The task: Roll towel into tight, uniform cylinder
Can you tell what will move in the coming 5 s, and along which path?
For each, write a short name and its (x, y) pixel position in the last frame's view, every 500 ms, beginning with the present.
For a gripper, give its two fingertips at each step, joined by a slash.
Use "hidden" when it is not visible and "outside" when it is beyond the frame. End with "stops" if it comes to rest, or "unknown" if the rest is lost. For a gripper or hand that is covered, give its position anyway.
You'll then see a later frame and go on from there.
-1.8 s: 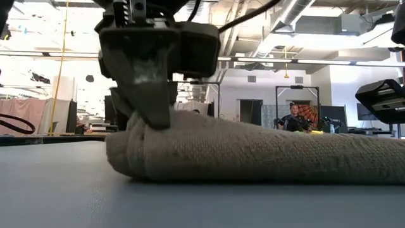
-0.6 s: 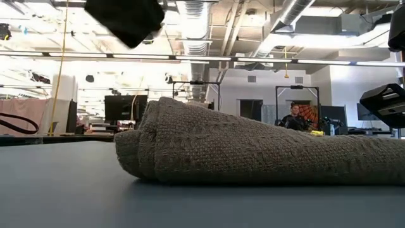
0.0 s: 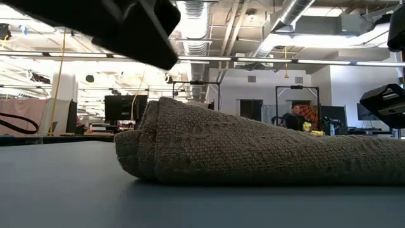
gray-brown woven towel: (258, 150) (261, 156) (263, 162) (267, 162) (272, 160) (268, 156) (267, 155) (269, 154) (270, 151) (270, 151) (276, 154)
left gripper: (170, 67)/(172, 28) (150, 117)/(176, 91) (136, 161)/(180, 144) (146, 186)/(187, 157) (167, 182)/(192, 160) (176, 145)/(159, 147) (171, 131)/(132, 142) (161, 104)/(145, 104) (176, 70)/(184, 59) (239, 107)/(218, 103) (240, 128)/(224, 125)

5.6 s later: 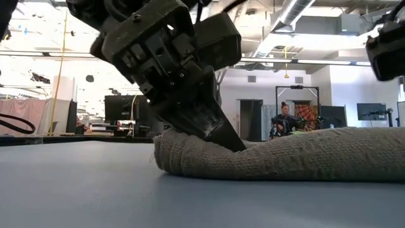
gray-brown woven towel: (282, 157) (280, 155) (279, 155) (279, 155) (274, 155) (280, 149) (286, 148) (289, 149) (291, 151) (292, 146) (290, 146)
left gripper: (242, 153)/(231, 151) (232, 151)/(223, 149) (229, 150)/(221, 148) (228, 150)/(220, 148) (221, 146)/(208, 146) (222, 106)/(195, 119) (231, 96)/(212, 107) (231, 128)/(238, 119) (238, 158)/(235, 136) (246, 137)/(201, 151) (242, 120)/(163, 161)

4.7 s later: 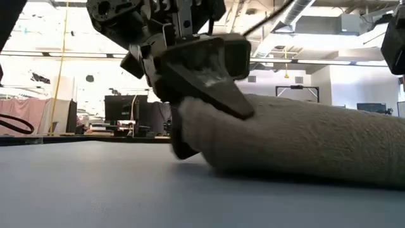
gray-brown woven towel: (292, 141) (290, 147) (288, 147) (278, 137) (280, 142) (287, 148) (294, 154) (298, 160) stops
left gripper: (248, 117)/(184, 157) (238, 125)/(165, 157) (223, 129)/(167, 144) (202, 111)/(175, 118) (209, 119)/(204, 109) (241, 125)/(228, 118) (273, 131)/(252, 127) (284, 141)/(263, 137) (272, 150)/(257, 146) stops

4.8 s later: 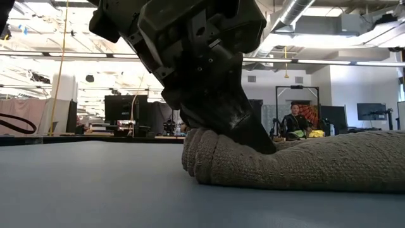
gray-brown woven towel: (296, 162) (296, 162) (292, 162) (286, 163) (291, 157) (305, 143) (306, 143) (304, 148) (302, 152) (300, 155) (298, 155)
left gripper: (271, 153)/(256, 148) (272, 153)/(257, 148) (269, 150)/(251, 147) (265, 148)/(244, 146) (263, 102)/(209, 104) (269, 54)/(191, 53) (279, 79)/(203, 74) (288, 123)/(220, 113) (300, 160)/(226, 147) (300, 160)/(186, 153) (294, 154)/(169, 163)

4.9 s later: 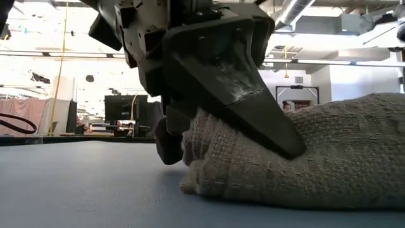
gray-brown woven towel: (299, 155) (297, 155) (291, 155) (278, 155) (267, 152) (266, 148) (266, 143) (262, 142) (259, 142) (259, 143) (261, 147)
left gripper: (296, 155)/(170, 163) (290, 154)/(166, 165) (282, 150)/(165, 166) (257, 138)/(160, 158) (219, 121)/(156, 136) (194, 113)/(167, 112) (170, 105)/(178, 89) (204, 68)/(166, 65) (239, 54)/(167, 57) (258, 83)/(191, 85) (248, 116)/(207, 119)
right gripper: outside outside outside outside outside outside (404, 149)/(364, 149) (401, 153)/(360, 150) (399, 155)/(358, 151) (398, 155)/(357, 151) (393, 142)/(355, 146)

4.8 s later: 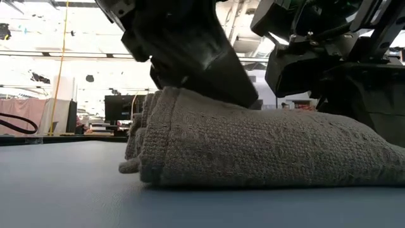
gray-brown woven towel: (259, 144) (263, 152) (266, 158) (266, 158) (266, 158) (262, 158) (253, 153) (248, 144) (247, 143) (244, 146) (243, 150)
left gripper: (252, 106)/(206, 111) (242, 131)/(209, 131) (235, 151)/(212, 147) (238, 151)/(213, 147) (236, 149)/(207, 146) (209, 138)/(185, 139) (196, 122)/(165, 127) (223, 38)/(148, 49) (201, 98)/(190, 85) (205, 102)/(177, 91) (204, 159)/(201, 149)
right gripper: (397, 155)/(356, 151) (387, 123)/(353, 139) (375, 88)/(350, 112) (367, 69)/(356, 59) (403, 134)/(392, 128) (404, 144)/(392, 138) (404, 134)/(370, 139) (367, 148)/(342, 144) (362, 148)/(337, 144) (352, 148)/(329, 143) (357, 142)/(327, 141)

